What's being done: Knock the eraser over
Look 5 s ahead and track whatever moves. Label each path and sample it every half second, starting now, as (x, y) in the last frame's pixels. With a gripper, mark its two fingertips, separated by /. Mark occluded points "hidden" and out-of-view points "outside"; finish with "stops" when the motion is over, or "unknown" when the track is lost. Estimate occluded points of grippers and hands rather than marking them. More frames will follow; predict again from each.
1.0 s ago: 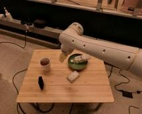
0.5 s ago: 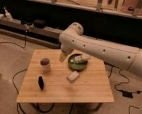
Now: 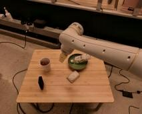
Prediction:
robot's right gripper: (71, 49)/(63, 62) (71, 49)/(63, 62) (71, 49)/(63, 62) (71, 50)/(63, 63) (73, 59)/(64, 71) (72, 61)/(65, 70) (68, 65)/(67, 67) (63, 72)/(63, 73) (62, 73)/(62, 74) (56, 77)/(55, 78) (53, 80)/(52, 81)

